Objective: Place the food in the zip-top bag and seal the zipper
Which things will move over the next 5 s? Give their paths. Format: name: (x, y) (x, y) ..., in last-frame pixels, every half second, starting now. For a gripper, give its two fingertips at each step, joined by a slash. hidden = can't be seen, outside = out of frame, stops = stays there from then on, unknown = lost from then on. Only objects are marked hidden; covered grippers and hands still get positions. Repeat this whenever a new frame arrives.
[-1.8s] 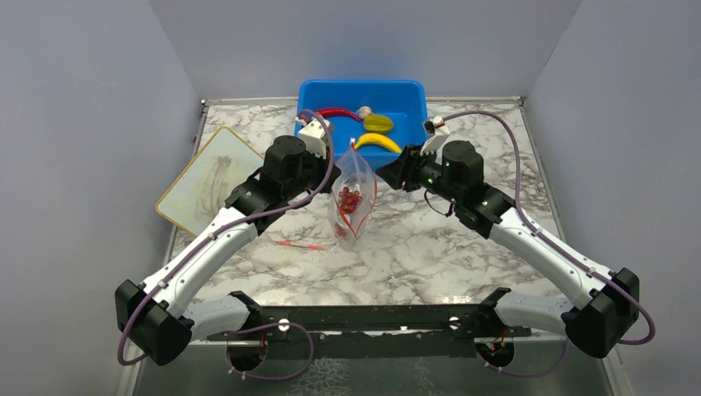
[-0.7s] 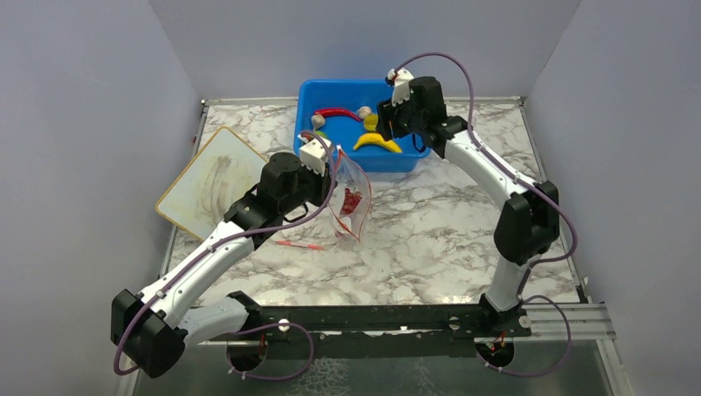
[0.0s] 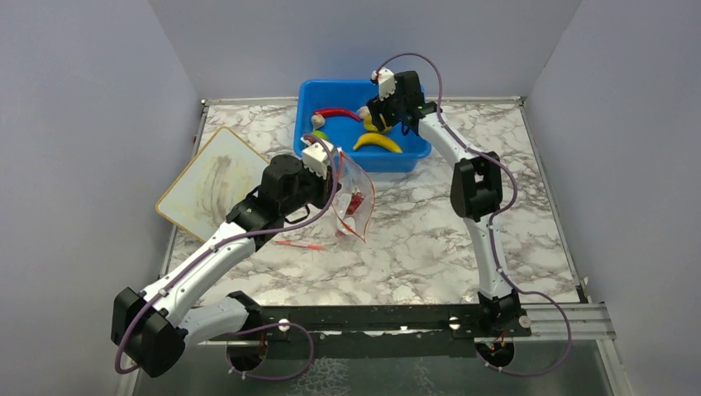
yellow star fruit: (377, 124) (372, 123) (368, 123) (369, 124) (368, 123) (367, 121) (369, 111) (372, 106) (383, 123) (385, 182) (383, 227)
robot's right gripper: (372, 123)/(387, 112) (376, 132)/(391, 122) (380, 136)/(384, 133) (382, 126)/(387, 122) (364, 131)/(381, 117) (365, 132)/(375, 124) (366, 125)/(374, 119) (372, 116)/(380, 109) (386, 122)/(395, 117) (403, 154)/(406, 153) (380, 222)/(397, 215)

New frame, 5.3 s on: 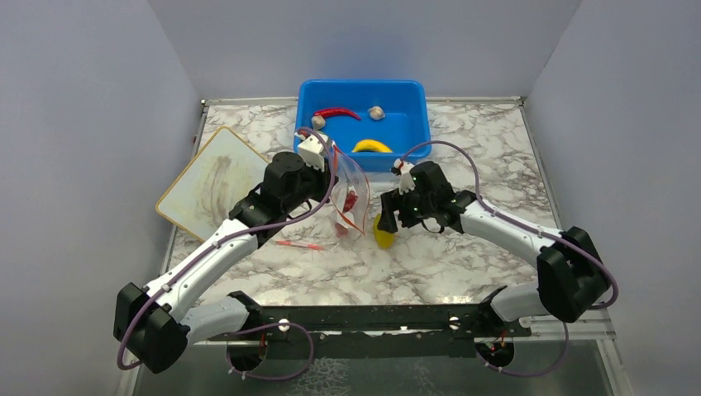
yellow star fruit: (383, 232) (380, 228) (379, 221) (385, 210) (392, 195) (389, 173) (372, 174) (360, 180) (360, 197) (359, 214) (358, 224)
bunch of red grapes: (348, 206) (347, 206) (347, 206) (347, 206) (347, 206) (347, 207) (350, 212) stops
robot's left gripper: (337, 177)/(338, 177) (335, 177)/(336, 177) (335, 177)/(336, 177) (335, 177)/(336, 177) (338, 179)/(338, 179) (346, 175)/(347, 175) stops
robot's right gripper: (378, 227)/(397, 218) (374, 234)/(393, 227) (373, 229)/(385, 225) (377, 226)/(388, 223) (387, 207)/(398, 202) (386, 182)/(397, 176) (360, 190)/(370, 184) (357, 191)/(370, 187) (353, 197)/(372, 191) (354, 196)/(373, 189) (355, 189)/(373, 179)

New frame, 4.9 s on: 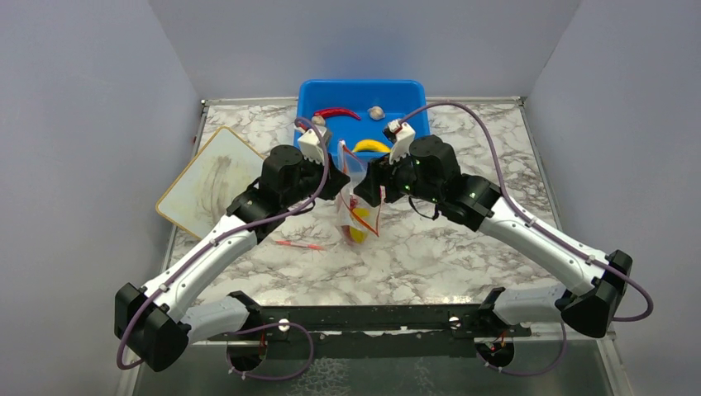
robot's left gripper: (349, 178)/(350, 178) (342, 182)/(342, 182) (338, 184)/(339, 184) stops
robot's right gripper: (355, 190)/(372, 181) (361, 156)/(381, 146) (377, 135)/(396, 130) (371, 125)/(389, 120) (364, 116)/(385, 110) (366, 118)/(386, 111) (367, 114)/(386, 108) (369, 116)/(382, 112) (371, 115)/(380, 113) (373, 112)/(382, 110) (379, 113)/(388, 110)

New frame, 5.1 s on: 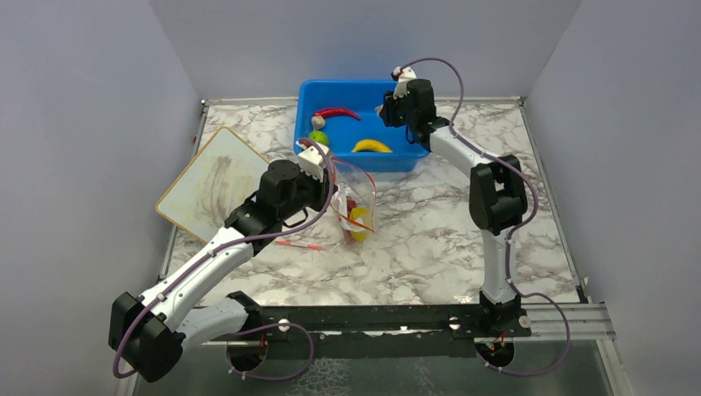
clear zip-top bag with red zipper: (355, 201) (355, 200) (355, 199) (355, 198) (356, 198) (357, 197) (358, 197) (358, 197) (357, 197) (364, 195) (381, 192)
yellow star fruit: (358, 223) (358, 223) (358, 223) (358, 223) (358, 223) (358, 223) (358, 223) (358, 223) (358, 223) (369, 222) (392, 219)
garlic bulb: (382, 110) (386, 125) (387, 146) (388, 166) (369, 180) (363, 186) (360, 192) (359, 196) (359, 201) (365, 205) (380, 208)
bunch of red grapes: (352, 212) (352, 212) (352, 212) (352, 212) (352, 212) (352, 213) (353, 215) (353, 215) (353, 215) (361, 212) (379, 203)
robot's left gripper: (338, 186)/(338, 187) (337, 187)/(337, 187) (341, 180)/(341, 180) (342, 180)/(343, 180) (345, 182)/(345, 182) (347, 182)/(347, 182) (348, 181)/(348, 181) (348, 181)/(348, 181) (348, 181)/(348, 181) (347, 182)/(347, 182) (354, 179)/(355, 179)
robot's right gripper: (381, 113)/(390, 111) (393, 128)/(401, 125) (402, 154)/(409, 150) (392, 171)/(397, 167) (368, 184)/(373, 181) (365, 188)/(371, 186) (359, 194)/(369, 192) (361, 190)/(374, 187) (374, 188)/(383, 186) (376, 194)/(379, 193) (389, 192)/(390, 191)

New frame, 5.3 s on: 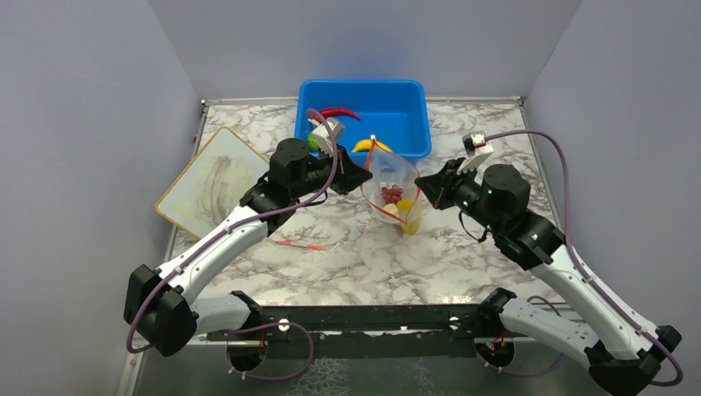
clear zip-top bag with red zipper: (392, 189) (403, 195) (409, 203) stops
yellow star fruit: (409, 217) (424, 223) (431, 232) stops
garlic bulb: (390, 210) (410, 214) (422, 219) stops
bunch of red grapes: (392, 197) (406, 203) (410, 212) stops
robot's left gripper: (372, 173)/(372, 173) (374, 173)/(384, 181) (354, 142)/(379, 158) (336, 123)/(362, 135) (327, 112)/(348, 126) (324, 108)/(337, 119) (313, 115)/(328, 127) (311, 117)/(327, 130) (312, 119)/(328, 132) (317, 120)/(329, 129) (327, 125)/(332, 129)
robot's right gripper: (417, 179)/(418, 179) (420, 195)/(421, 194) (418, 195)/(419, 195) (417, 197)/(418, 197) (419, 198)/(420, 198) (415, 192)/(417, 192) stops

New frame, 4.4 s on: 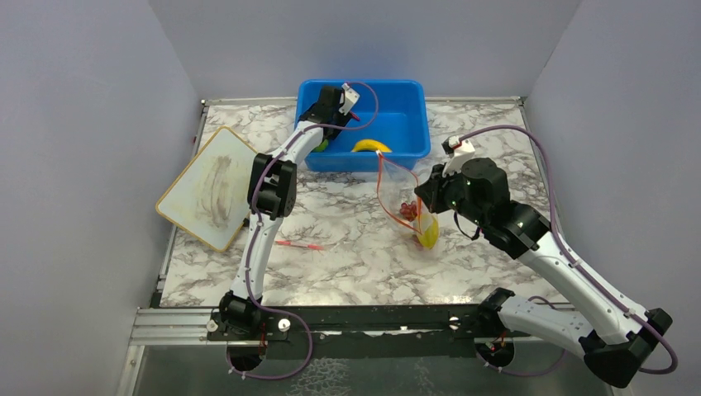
garlic bulb: hidden hidden hidden hidden hidden hidden hidden hidden (346, 113) (353, 128) (365, 158)
robot's left gripper: (315, 118)/(329, 129) (326, 128)/(331, 131) (326, 107)/(344, 116) (327, 110)/(348, 119) (328, 113)/(348, 120) (330, 114)/(341, 118) (330, 117)/(338, 120) (331, 110)/(339, 112) (340, 105)/(349, 106) (348, 120)/(356, 120) (361, 151)/(366, 151)

